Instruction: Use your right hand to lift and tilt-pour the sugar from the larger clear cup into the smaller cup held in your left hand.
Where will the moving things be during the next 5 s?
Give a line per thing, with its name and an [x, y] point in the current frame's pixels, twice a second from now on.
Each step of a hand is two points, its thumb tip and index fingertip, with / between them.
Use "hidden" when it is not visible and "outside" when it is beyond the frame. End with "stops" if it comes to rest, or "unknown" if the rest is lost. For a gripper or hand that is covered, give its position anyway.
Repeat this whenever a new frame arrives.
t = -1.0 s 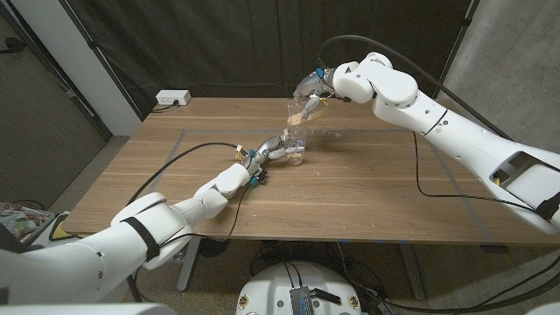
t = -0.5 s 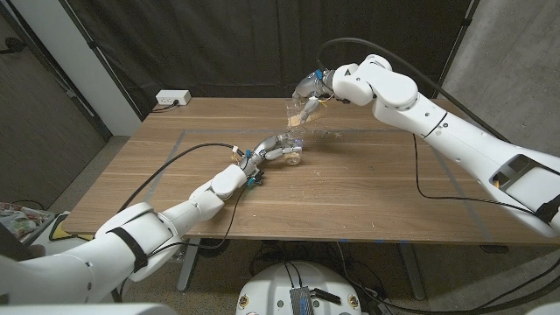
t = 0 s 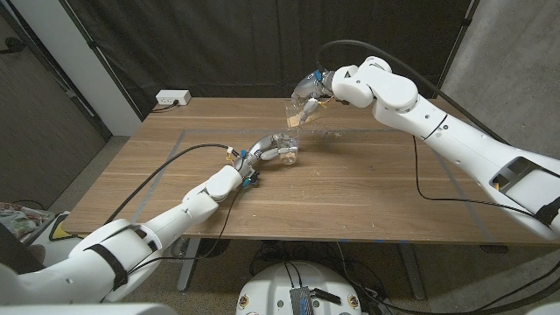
larger clear cup: [301, 114] [300, 114] [300, 114] [299, 114] [298, 115] [298, 115] [300, 113] [305, 107] [312, 98] [319, 89] [327, 86]
smaller clear cup: [289, 146] [287, 145] [284, 144] [282, 143] [281, 142] [280, 142] [280, 141] [280, 140] [279, 137] [277, 134] [274, 130]
light brown sugar: [297, 120] [296, 121] [294, 121] [292, 123] [286, 131] [280, 140] [279, 145] [279, 144] [277, 142] [276, 139] [272, 135]
left robot hand: [297, 150]/[288, 137] [295, 148]/[286, 136] [293, 146]/[285, 135] [291, 145]/[283, 134] [290, 143]/[281, 132] [289, 143]/[281, 131] [289, 143]/[281, 131] [289, 142]/[281, 130] [288, 139]/[278, 127] [287, 136]/[276, 124] [283, 132]/[271, 121]
right robot hand: [301, 123]/[294, 107] [301, 123]/[293, 107] [302, 123]/[293, 107] [302, 123]/[292, 107] [301, 123]/[291, 108] [301, 123]/[291, 109] [302, 121]/[292, 107] [305, 114]/[297, 100] [310, 104]/[305, 89] [314, 94]/[314, 79] [321, 90]/[322, 75]

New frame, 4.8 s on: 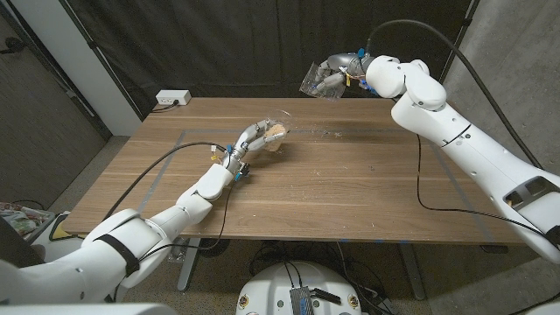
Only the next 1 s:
larger clear cup: [323, 84] [332, 90] [341, 97]
smaller clear cup: [277, 132] [270, 127] [263, 123]
light brown sugar: [275, 137] [269, 132] [263, 127]
left robot hand: [286, 134]/[275, 123] [278, 129]/[267, 118] [269, 125]/[259, 115]
right robot hand: [317, 88]/[318, 73] [329, 92]/[329, 80] [337, 98]/[338, 88]

